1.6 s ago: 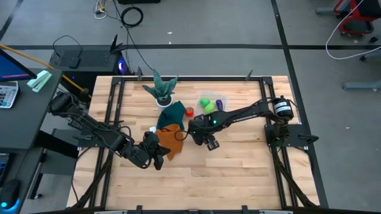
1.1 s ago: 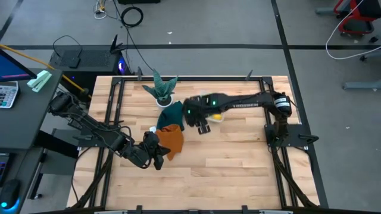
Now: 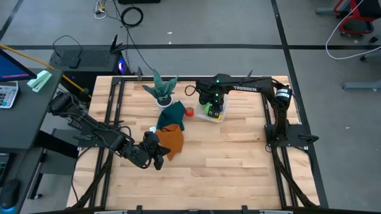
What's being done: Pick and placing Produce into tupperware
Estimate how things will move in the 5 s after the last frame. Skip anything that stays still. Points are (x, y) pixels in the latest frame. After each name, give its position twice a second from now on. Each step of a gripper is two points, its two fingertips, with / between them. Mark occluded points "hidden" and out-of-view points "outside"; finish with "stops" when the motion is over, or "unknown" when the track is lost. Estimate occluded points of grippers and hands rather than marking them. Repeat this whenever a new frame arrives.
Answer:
robot's right gripper: (214, 112)/(216, 106) (215, 115)/(217, 108) (214, 114)/(216, 106) (206, 104)/(208, 96) (190, 113)/(192, 103) (188, 123)/(189, 114) (189, 122)/(189, 113) (189, 114)/(189, 103) (188, 113)/(188, 102) (188, 115)/(188, 105) (192, 115)/(192, 104)

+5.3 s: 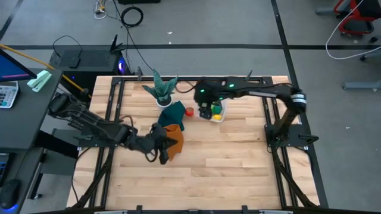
robot's left gripper: (178, 142)/(178, 143) (184, 122)/(185, 125) (194, 115)/(195, 123) (192, 102)/(193, 110) (188, 94)/(191, 101) (187, 92)/(190, 99) (187, 94)/(189, 101) (189, 95)/(191, 103) (189, 98)/(191, 108) (188, 100)/(190, 113) (186, 102)/(188, 114)
robot's right gripper: (199, 110)/(201, 99) (219, 115)/(223, 103) (234, 129)/(237, 116) (238, 136)/(241, 124) (245, 144)/(246, 132) (233, 145)/(232, 133) (226, 147)/(223, 137) (226, 149)/(224, 138) stops

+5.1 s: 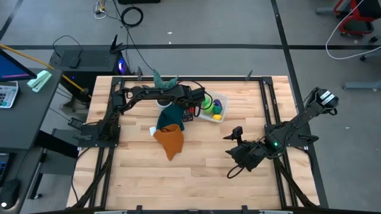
red toy tomato: (190, 111) (190, 111) (190, 111) (191, 112) (191, 114) (191, 116) (193, 111) (195, 105) (196, 101) hidden hidden
robot's left gripper: (186, 101)/(188, 114) (189, 101)/(189, 114) (191, 103)/(191, 116) (191, 105)/(191, 117) (192, 107)/(192, 118) (192, 111)/(191, 121) (189, 112)/(189, 121) (189, 102)/(188, 111) (197, 96)/(198, 106) (208, 98)/(210, 108) (207, 102)/(209, 111)

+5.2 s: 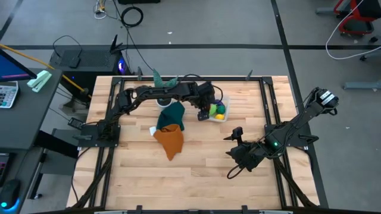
robot's left gripper: (207, 103)/(208, 112) (206, 103)/(208, 112) (206, 103)/(208, 113) (204, 107)/(206, 116) (206, 107)/(208, 117) (207, 100)/(209, 111) (207, 104)/(209, 112) (212, 119)/(213, 119) (217, 97)/(217, 97) (246, 96)/(246, 97) (241, 107)/(241, 107)
robot's right gripper: (227, 152)/(224, 141) (226, 152)/(224, 141) (226, 152)/(224, 141) (226, 152)/(225, 141) (227, 152)/(225, 140) (227, 152)/(225, 140) (229, 150)/(228, 138) (241, 141)/(241, 135) (247, 131)/(247, 131) (248, 123)/(248, 123) (248, 125)/(248, 125)

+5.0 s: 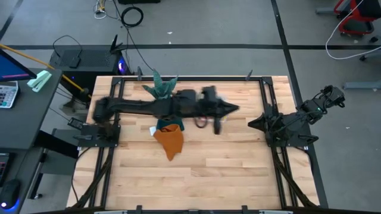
robot's left gripper: (241, 107)/(241, 107) (185, 96)/(185, 96) (152, 100)/(152, 100) (143, 106)/(143, 106) (140, 109)/(140, 109) (145, 115)/(145, 115) (150, 120)/(150, 120) stops
robot's right gripper: (248, 125)/(248, 125) (247, 127)/(247, 127) (247, 126)/(247, 126) (246, 124)/(246, 124) (246, 124)/(246, 124) (246, 124)/(246, 124) (246, 124)/(246, 124) (246, 124)/(246, 124) (251, 116)/(251, 116) (253, 118)/(253, 118) (246, 124)/(246, 124)

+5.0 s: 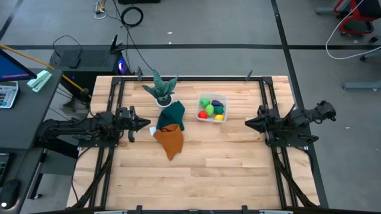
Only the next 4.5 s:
robot's right gripper: (246, 124)/(246, 124) (242, 125)/(242, 125) (240, 121)/(240, 121) (238, 125)/(238, 125) stops

